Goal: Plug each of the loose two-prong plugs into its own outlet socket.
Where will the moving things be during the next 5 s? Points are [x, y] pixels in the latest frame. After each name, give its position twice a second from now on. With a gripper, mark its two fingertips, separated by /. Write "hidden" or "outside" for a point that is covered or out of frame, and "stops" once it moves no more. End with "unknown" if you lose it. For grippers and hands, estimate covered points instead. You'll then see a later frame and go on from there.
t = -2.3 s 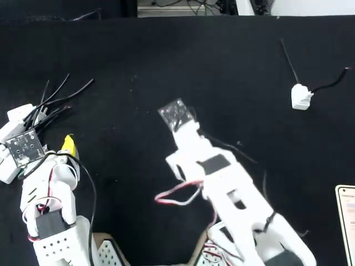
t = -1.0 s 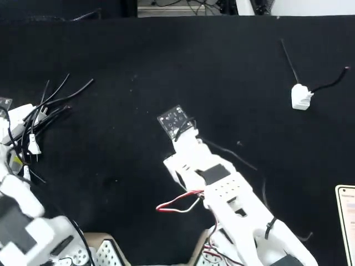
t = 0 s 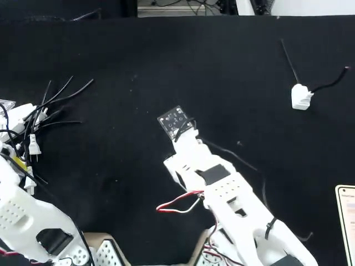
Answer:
white outlet socket with black cord: hidden hidden hidden hidden [84, 147] [108, 155] [119, 161] [126, 165] [143, 166] [155, 167] [155, 167]
white two-prong plug with black cord: [34, 146] [43, 146] [52, 145] [59, 145] hidden [58, 144] hidden hidden hidden [58, 144] [58, 144]
white two-prong plug with black cord: [30, 181] [42, 178] [55, 176] [64, 174] hidden [64, 173] hidden hidden [64, 173] [64, 173] hidden
left gripper: [26, 172]/[6, 172] [26, 174]/[6, 172] [27, 177]/[7, 173] [37, 174]/[17, 169] [82, 151]/[61, 150] [124, 154]/[102, 151] [120, 163]/[97, 158] [115, 169]/[92, 162] [130, 163]/[108, 156] [139, 145]/[118, 140] [144, 135]/[125, 132]
right gripper: [176, 155]/[185, 150] [176, 155]/[185, 150] [176, 155]/[185, 150] [179, 154]/[188, 149] [191, 149]/[200, 144] [199, 145]/[209, 142] [200, 145]/[210, 142] [200, 145]/[210, 142] [205, 145]/[215, 142] [210, 144]/[220, 142] [210, 144]/[220, 142]

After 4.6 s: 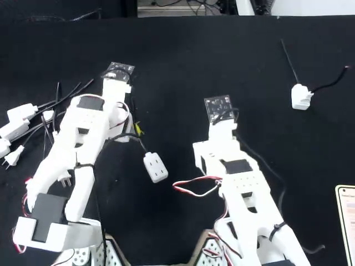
white outlet socket with black cord: [155, 167] [155, 167] [151, 166] [142, 175] [140, 177] hidden hidden hidden [144, 167] stops
white two-prong plug with black cord: [58, 144] [58, 144] [58, 144] hidden hidden hidden hidden hidden [53, 145] stops
left gripper: [141, 133]/[121, 131] [145, 135]/[126, 133] [122, 141]/[104, 142] [112, 151]/[85, 153] [101, 150]/[72, 154] [88, 147]/[61, 156] [82, 146]/[56, 156] [79, 145]/[53, 156] [74, 146]/[49, 157] [58, 145]/[33, 156] [37, 144]/[15, 154]
right gripper: [210, 144]/[220, 142] [210, 144]/[220, 142] [210, 144]/[220, 142] [201, 143]/[211, 140] [157, 172]/[166, 162] [142, 187]/[152, 170] [142, 185]/[152, 168] [144, 181]/[153, 165] [151, 174]/[159, 160] [160, 166]/[168, 154] [163, 163]/[171, 153]

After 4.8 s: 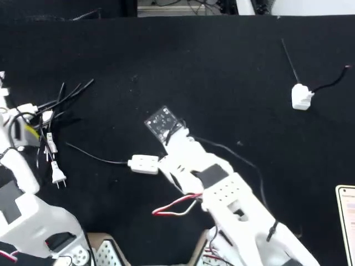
white two-prong plug with black cord: [13, 157] hidden hidden hidden hidden [163, 139] [159, 140] [156, 141] [156, 141] hidden [156, 141]
left gripper: [40, 143]/[16, 155] [32, 146]/[14, 153] [23, 149]/[12, 152] [15, 129]/[8, 132] [57, 110]/[49, 111] [154, 122]/[146, 120] [177, 126]/[163, 122] [150, 134]/[131, 130] [111, 153]/[91, 152] [104, 150]/[93, 153] [99, 149]/[91, 153]
right gripper: [163, 163]/[171, 153] [163, 163]/[171, 153] [163, 163]/[171, 153] [170, 159]/[179, 151] [206, 142]/[219, 139] [237, 135]/[250, 137] [239, 135]/[251, 137] [219, 141]/[231, 140] [187, 150]/[199, 143] [169, 163]/[177, 149] [162, 151]/[163, 133]

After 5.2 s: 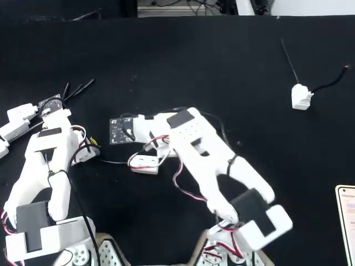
white two-prong plug with black cord: [156, 141] [156, 141] [156, 139] [156, 141] [158, 135] [166, 135] [185, 157] hidden hidden hidden hidden
right gripper: [159, 149]/[158, 132] [160, 145]/[156, 135] [161, 143]/[157, 133] [160, 145]/[156, 135] [162, 140]/[161, 130] [169, 140]/[170, 130] [186, 163]/[191, 154] [185, 167]/[190, 158] [184, 171]/[189, 163] [182, 174]/[188, 166] [179, 176]/[186, 168]

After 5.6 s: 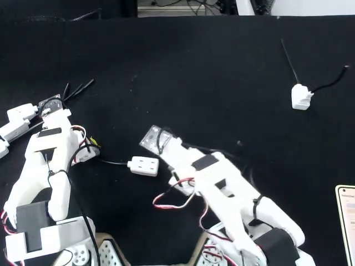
left gripper: [99, 149]/[91, 153] [97, 146]/[89, 148] [95, 143]/[87, 143] [93, 140]/[85, 137] [104, 142]/[89, 140] [115, 144]/[93, 143] [122, 144]/[95, 144] stops
right gripper: [176, 178]/[183, 171] [165, 177]/[172, 170] [154, 176]/[161, 168] [143, 175]/[150, 167] [140, 174]/[146, 166] [137, 173]/[143, 164] [133, 171]/[139, 162] stops

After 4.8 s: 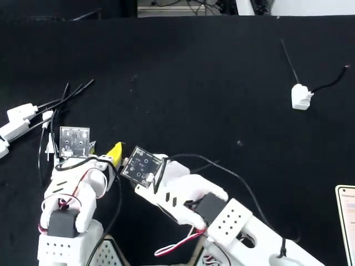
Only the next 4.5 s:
white outlet socket with black cord: hidden hidden hidden hidden hidden [144, 165] [144, 163] [144, 161] [147, 156] [148, 156]
white two-prong plug with black cord: [132, 165] [132, 165] [133, 165] [132, 163] [138, 156] [149, 149] hidden hidden hidden hidden
left gripper: [121, 142]/[94, 142] [121, 142]/[94, 142] [122, 144]/[95, 144] [122, 145]/[95, 144] [113, 144]/[87, 146] [101, 141]/[78, 147] [103, 145]/[87, 149] [106, 149]/[97, 151] [112, 157]/[105, 159] [116, 160]/[109, 163]
right gripper: [132, 171]/[138, 162] [132, 171]/[138, 162] [133, 171]/[138, 162] [132, 169]/[138, 160] [137, 162]/[144, 153] [147, 157]/[155, 149] [148, 161]/[156, 153] [149, 164]/[156, 157] [153, 159]/[161, 152] [153, 151]/[161, 143]

